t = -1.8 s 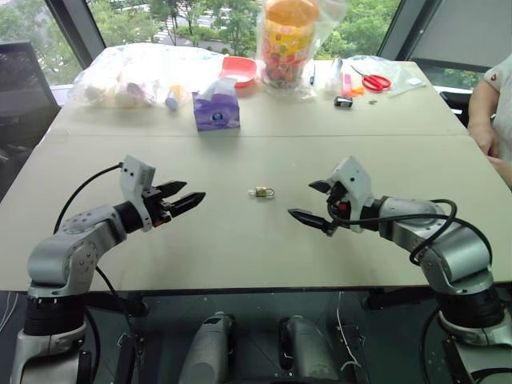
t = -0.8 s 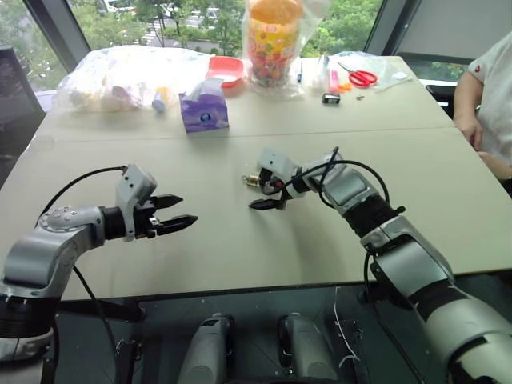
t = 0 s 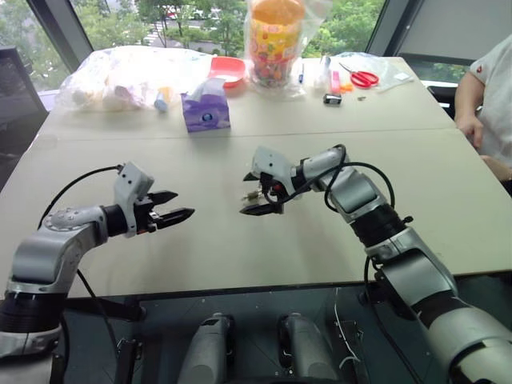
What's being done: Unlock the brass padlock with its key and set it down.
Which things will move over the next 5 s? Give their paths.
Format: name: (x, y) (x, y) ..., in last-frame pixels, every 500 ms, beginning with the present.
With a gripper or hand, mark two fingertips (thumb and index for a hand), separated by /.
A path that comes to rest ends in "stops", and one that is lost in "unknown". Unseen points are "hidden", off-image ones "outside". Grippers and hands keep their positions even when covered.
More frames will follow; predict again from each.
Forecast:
brass padlock: (255, 195) (253, 195) (254, 194) (254, 194) (253, 190) (251, 190) (252, 191) (252, 192) (248, 193) (258, 172) (262, 145)
small silver key: (245, 199) (242, 198) (242, 198) (244, 198) (243, 196) (241, 196) (242, 195) (242, 196) (236, 194) (245, 171) (249, 143)
left gripper: (195, 210)/(178, 194) (199, 212)/(182, 197) (198, 214)/(181, 199) (200, 213)/(184, 198) (201, 214)/(185, 199) (203, 218)/(188, 202) (201, 222)/(186, 206) (202, 219)/(186, 203) (202, 219)/(186, 203) (212, 186)/(197, 174) (233, 154)/(226, 148)
right gripper: (239, 211)/(242, 180) (243, 206)/(249, 178) (255, 200)/(258, 168) (247, 191)/(255, 160) (253, 183)/(261, 153) (243, 200)/(249, 171) (241, 200)/(244, 185) (245, 201)/(248, 183) (243, 199)/(247, 187) (254, 175)/(257, 167) (259, 150)/(261, 138)
human hand on the left: (481, 142)/(472, 145) (475, 141)/(466, 142) (475, 140)/(466, 142) (476, 141)/(468, 143) (478, 142)/(470, 144) (476, 142)/(467, 143) (475, 145)/(466, 145) (474, 144)/(466, 145) (469, 142)/(459, 141) (472, 140)/(463, 140) (477, 142)/(468, 143)

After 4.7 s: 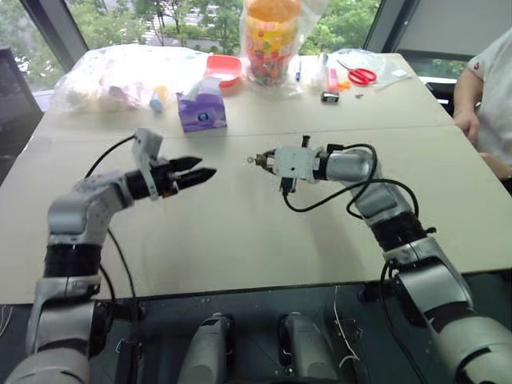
brass padlock: (264, 161) (262, 142) (264, 144) (263, 149) (265, 153) (267, 156) (263, 155) (262, 154) (261, 149) (259, 145) (260, 150)
small silver key: (251, 160) (248, 140) (249, 143) (249, 149) (252, 152) (254, 156) (250, 154) hidden hidden hidden hidden
left gripper: (217, 170)/(202, 159) (239, 150)/(233, 145) (248, 146)/(244, 143) (252, 150)/(249, 146) (254, 153)/(251, 150) (255, 157)/(254, 154) (253, 151)/(249, 146) (259, 154)/(254, 148) (259, 150)/(256, 146) (255, 146)/(252, 143) (257, 152)/(253, 148)
right gripper: (261, 163)/(262, 155) (259, 148)/(261, 135) (260, 150)/(262, 136) (259, 155)/(261, 142) (262, 158)/(264, 146) (264, 162)/(266, 150) (260, 160)/(262, 148) (258, 159)/(260, 146) (261, 157)/(268, 136) (264, 153)/(279, 121) (263, 148)/(282, 119)

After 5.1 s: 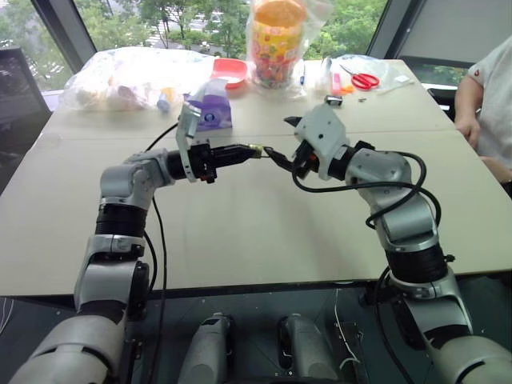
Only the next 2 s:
brass padlock: (260, 151) (261, 157) (261, 157) (263, 159) (279, 178)
left gripper: (257, 153)/(254, 149) (257, 158)/(254, 154) (257, 157)/(255, 153) (260, 157)/(257, 152) (278, 175)/(274, 172)
right gripper: (263, 147)/(283, 119) (262, 168)/(279, 142) (267, 156)/(287, 133) (273, 166)/(292, 144) (307, 202)/(322, 177)

